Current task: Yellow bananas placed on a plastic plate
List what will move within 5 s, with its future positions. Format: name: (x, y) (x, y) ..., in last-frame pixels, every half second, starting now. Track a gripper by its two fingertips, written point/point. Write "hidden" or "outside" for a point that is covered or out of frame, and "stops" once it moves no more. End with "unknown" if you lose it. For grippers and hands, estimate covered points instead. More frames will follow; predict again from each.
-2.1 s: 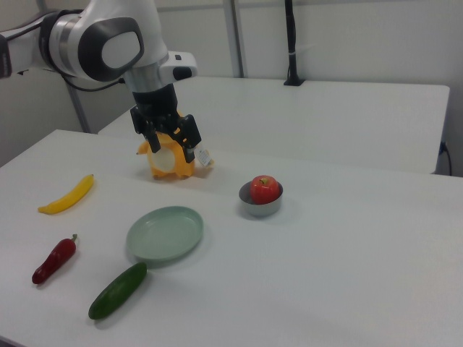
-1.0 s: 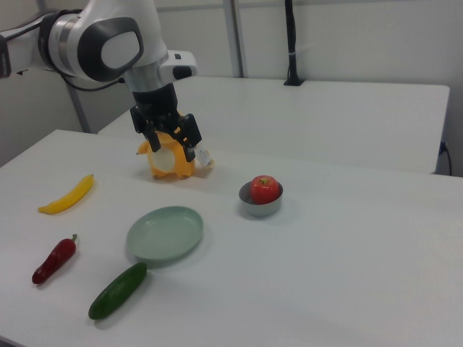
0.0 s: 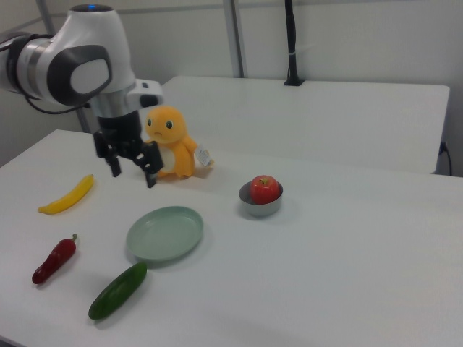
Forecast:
gripper: (152, 185)/(120, 176) (102, 173)/(75, 161) (81, 180)/(63, 168) (71, 199)/(57, 187) (71, 196)/(57, 183) (72, 205)/(57, 193) (69, 207)/(53, 195) (73, 203)/(58, 192) (76, 207)/(62, 198) (75, 204)/(70, 200) (79, 196)/(74, 192)

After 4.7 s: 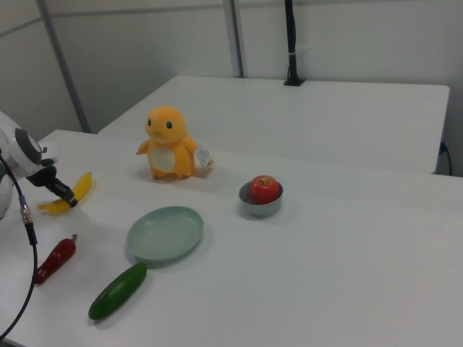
yellow banana: (70, 197) (84, 191) (97, 185) (111, 187) (124, 201) (136, 214) (148, 227) (156, 236) stops
gripper: (76, 203)/(70, 200) (83, 187)/(77, 184) (101, 183)/(95, 181) (121, 191)/(114, 192) (143, 205)/(135, 205) (154, 217)/(146, 217) (162, 214)/(145, 213) (167, 208)/(143, 207) (162, 164)/(137, 158) (174, 138)/(143, 130) (165, 139)/(133, 132)

